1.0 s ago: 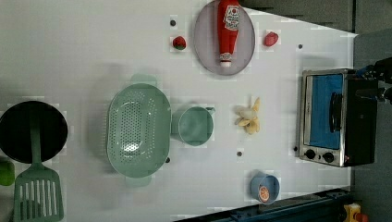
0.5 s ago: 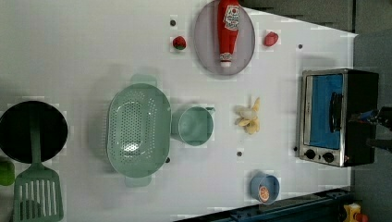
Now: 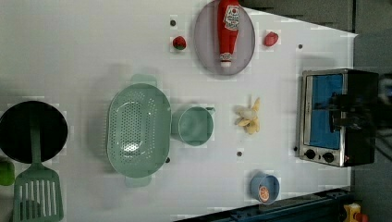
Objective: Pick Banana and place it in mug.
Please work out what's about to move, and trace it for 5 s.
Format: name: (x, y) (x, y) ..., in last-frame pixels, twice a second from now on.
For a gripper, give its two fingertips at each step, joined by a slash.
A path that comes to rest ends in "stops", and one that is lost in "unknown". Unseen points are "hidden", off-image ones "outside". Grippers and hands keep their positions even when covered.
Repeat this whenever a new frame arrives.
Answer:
peeled yellow toy banana: (249, 118) (249, 118) (249, 118) (253, 119) (258, 119) (281, 115) (343, 106) (292, 122) (249, 125) (215, 128) (197, 128)
black two-finger robot gripper: (314, 107)/(334, 122) (273, 112)/(283, 111) (252, 113)/(260, 113) (249, 117)/(255, 118) (254, 120)/(258, 121) (276, 117)/(280, 119) (338, 108)/(343, 110) (284, 125)/(289, 127) (240, 126)/(245, 128) (209, 127)/(214, 129) (199, 124)/(205, 126)

